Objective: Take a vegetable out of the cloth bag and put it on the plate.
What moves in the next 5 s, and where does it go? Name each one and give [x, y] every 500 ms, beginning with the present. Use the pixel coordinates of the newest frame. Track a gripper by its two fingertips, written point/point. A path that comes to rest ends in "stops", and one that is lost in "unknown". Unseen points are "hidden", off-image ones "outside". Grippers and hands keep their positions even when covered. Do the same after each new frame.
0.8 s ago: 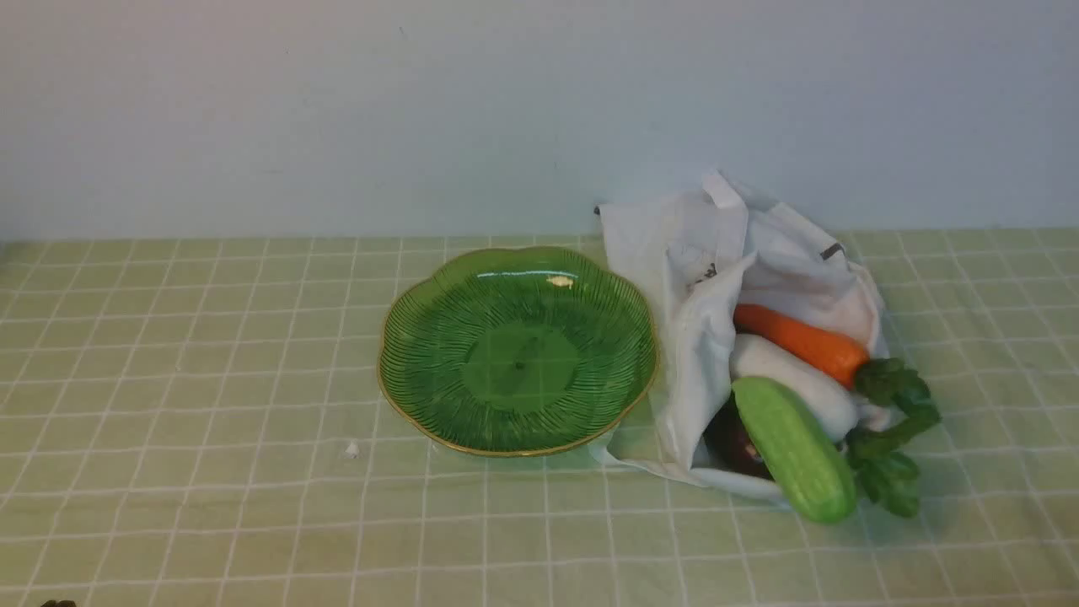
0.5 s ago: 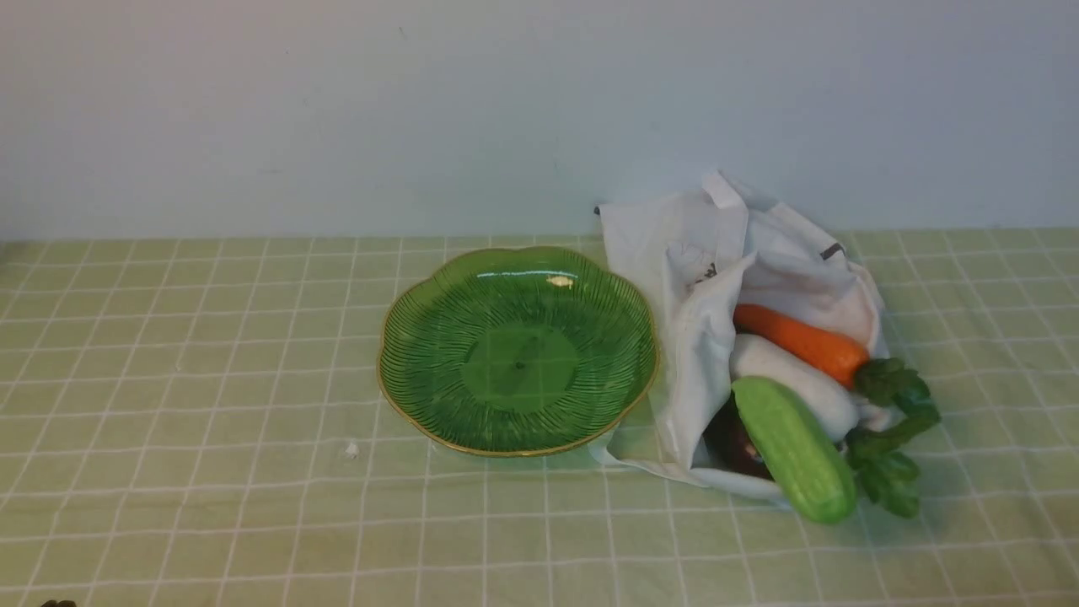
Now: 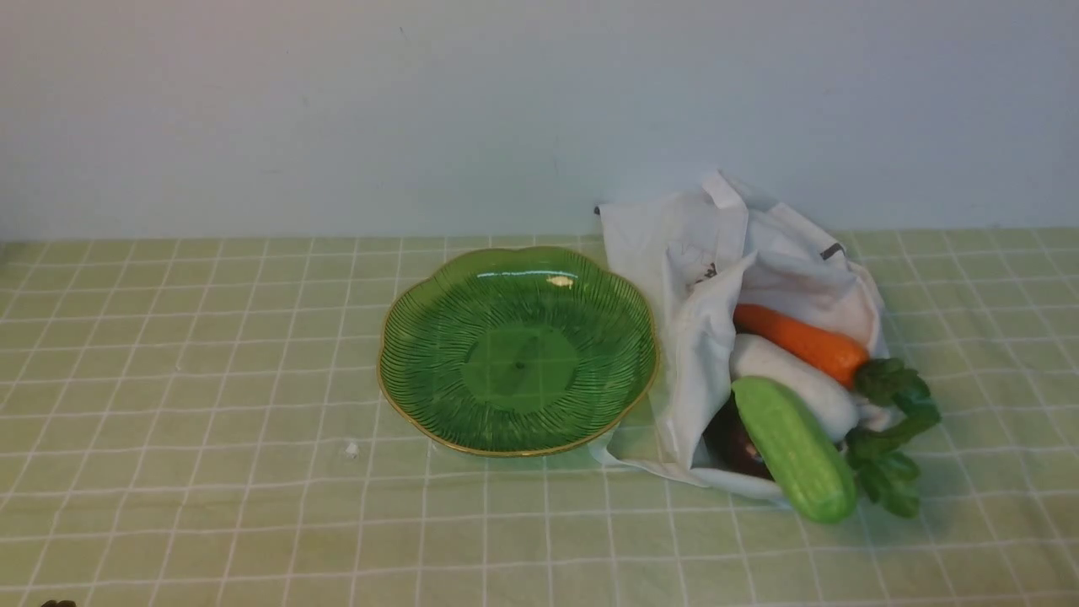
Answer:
green cucumber: [796, 450] [796, 450] [796, 450] [796, 450] [796, 450] [796, 450] [795, 439] [790, 384] [709, 375] [609, 378] [523, 386]
robot's right gripper: outside outside outside outside outside [860, 460]/[887, 458] [765, 444]/[828, 413] [770, 413]/[813, 391] [554, 322]/[597, 307] [493, 379]/[546, 349] [620, 105]/[653, 75]

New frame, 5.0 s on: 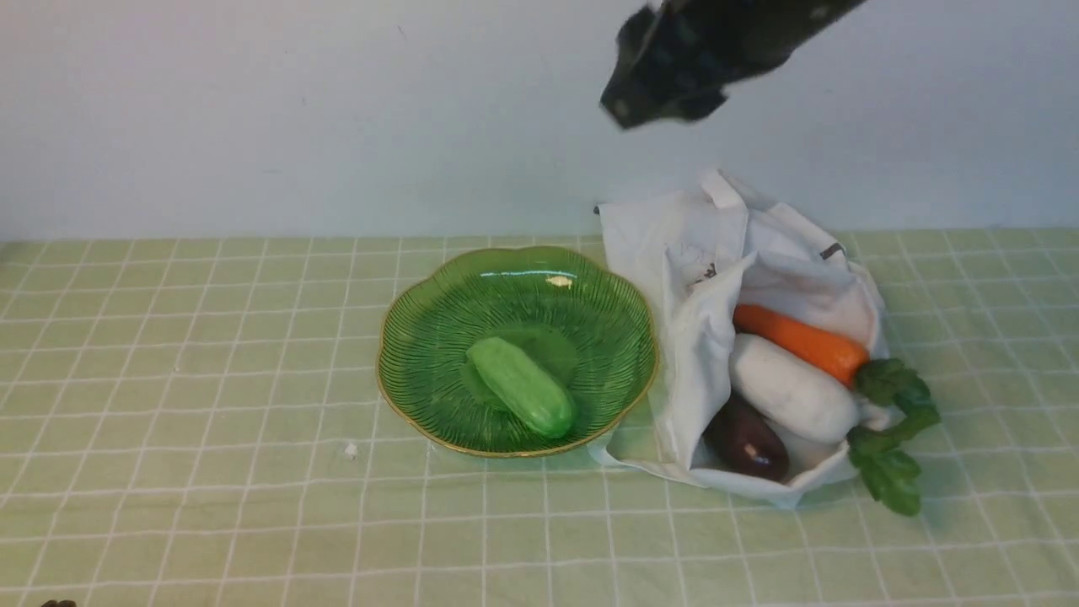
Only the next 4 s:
robot's right gripper: [620, 105]/[653, 75] [982, 106]/[982, 106] [975, 472]/[975, 472] [963, 528]/[963, 528] [1029, 513]/[1029, 513] outside outside stops

